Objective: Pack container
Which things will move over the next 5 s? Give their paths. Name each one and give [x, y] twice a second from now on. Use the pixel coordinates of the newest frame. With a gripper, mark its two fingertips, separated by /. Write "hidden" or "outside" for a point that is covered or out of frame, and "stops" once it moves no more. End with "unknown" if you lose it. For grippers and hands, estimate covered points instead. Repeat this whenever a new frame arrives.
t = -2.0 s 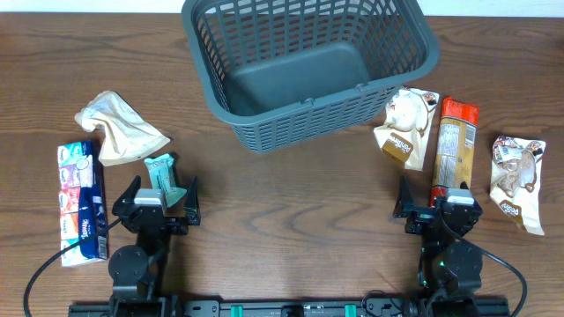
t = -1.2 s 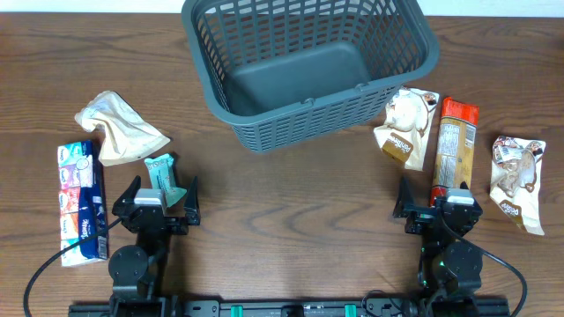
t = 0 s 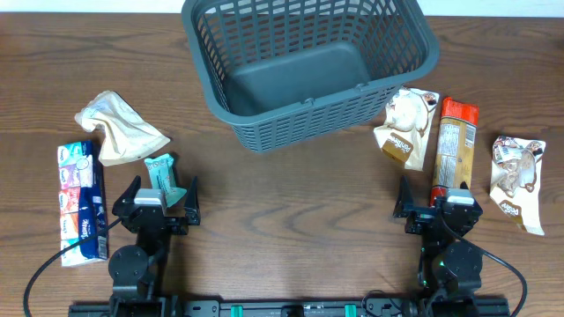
grey plastic basket: [310, 72] [310, 72] [310, 72] [310, 72] [310, 72] [310, 72] [310, 72] [310, 72] [313, 71] [319, 70] [323, 69]
left gripper: [137, 176]/[195, 177] [137, 176]/[195, 177] [137, 176]/[195, 177] [156, 154]/[192, 167] [174, 132]/[188, 156] [193, 118]/[189, 152] [212, 135]/[206, 171] [239, 131]/[232, 166] [248, 122]/[241, 154] [249, 114]/[243, 146] [237, 104]/[234, 137]
right gripper: [404, 177]/[464, 182] [404, 177]/[464, 182] [404, 177]/[464, 182] [405, 135]/[450, 152] [407, 92]/[437, 121] [407, 56]/[423, 93] [403, 46]/[406, 73] [399, 48]/[400, 76] [395, 53]/[397, 83] [384, 63]/[387, 96] [382, 66]/[385, 100]

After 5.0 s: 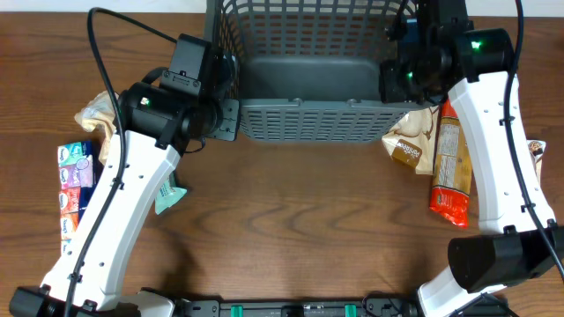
grey plastic basket: [323, 69] [323, 69] [323, 69] [323, 69] [320, 69] [308, 69] [290, 70] stops
left gripper: [237, 104]/[234, 137] [231, 105]/[227, 139] [204, 115]/[204, 154] [199, 117]/[199, 157] [199, 117]/[199, 157] [199, 118]/[199, 157] [197, 119]/[197, 158] [192, 124]/[193, 162] [191, 138]/[195, 174] [186, 146]/[192, 182] [187, 145]/[192, 181]
right gripper: [382, 66]/[385, 100] [411, 12]/[418, 44] [493, 6]/[490, 31] [473, 8]/[468, 38] [444, 8]/[441, 41] [425, 9]/[424, 41] [412, 11]/[412, 41] [460, 40]/[454, 76] [518, 99]/[504, 139] [509, 131]/[496, 167] [505, 142]/[495, 172]

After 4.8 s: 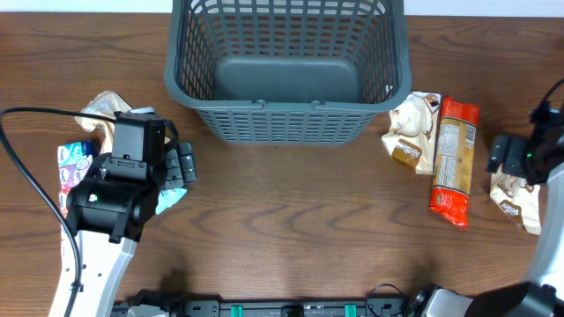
cream and brown pouch with white sticker: [517, 183] [517, 183] [516, 181] [518, 179] [522, 173] [533, 153] [504, 99] [391, 42] [286, 63] [278, 90] [277, 88]
right gripper: [500, 138]/[491, 171] [513, 147]/[502, 173] [512, 146]/[502, 172] [512, 152]/[505, 174] [514, 153]/[510, 171] [525, 133]/[521, 151] [498, 82]/[496, 102] [387, 32]/[392, 54] [286, 63]/[289, 83] [282, 81]/[284, 100] [354, 2]/[363, 24]

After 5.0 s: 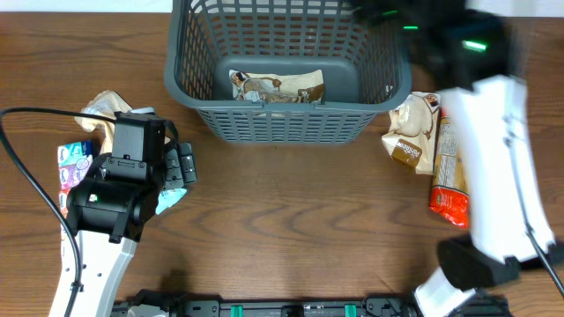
orange-ended spaghetti packet: [455, 161] [455, 161] [455, 161] [455, 161] [456, 159] [457, 157] [453, 140] [429, 60] [344, 31] [289, 61] [289, 82]
right gripper: [354, 2]/[363, 24] [507, 46]/[492, 77] [474, 94]/[463, 123] [451, 135]/[441, 162] [453, 139]/[444, 163] [454, 143]/[447, 165] [451, 131]/[446, 151] [427, 58]/[434, 80] [350, 26]/[359, 48] [301, 53]/[303, 74] [308, 42]/[316, 66]

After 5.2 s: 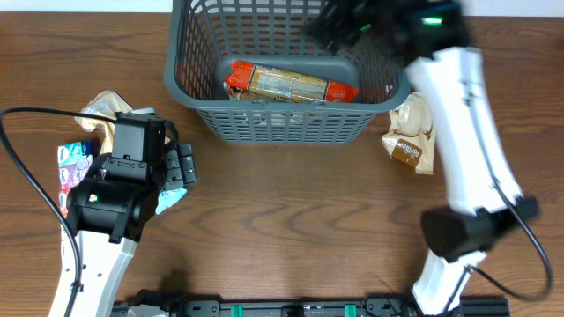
cream and brown pouch: [412, 132] [412, 132] [412, 132] [412, 132] [410, 132] [405, 128] [408, 124] [427, 129] [439, 159] stops
right gripper: [314, 21]/[328, 48] [484, 12]/[474, 48] [438, 58]/[429, 90] [406, 104]/[399, 130] [390, 111]/[386, 135] [402, 113]/[397, 132] [406, 108]/[402, 128] [433, 86]/[428, 105] [474, 34]/[469, 56] [470, 35]/[464, 60] [467, 34]/[461, 69]

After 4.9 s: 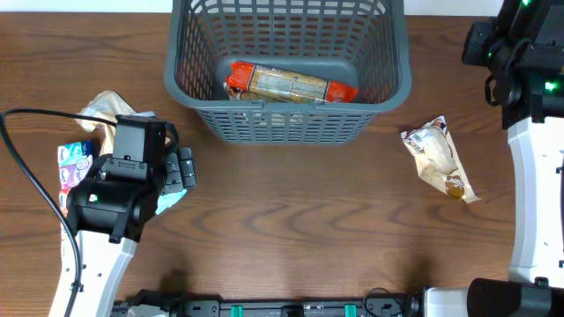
cream and brown pouch: [439, 159] [439, 159] [439, 159] [439, 159] [438, 154] [447, 129] [427, 48] [328, 59] [301, 82] [304, 91] [306, 90]
right gripper: [471, 26]/[464, 62] [455, 65]/[449, 97] [435, 103]/[432, 132] [417, 141]/[415, 167] [426, 143]/[426, 160] [436, 117]/[435, 136] [422, 42]/[429, 64] [333, 51]/[335, 73] [308, 75]/[307, 92] [301, 79]/[298, 99] [356, 0]/[365, 18]

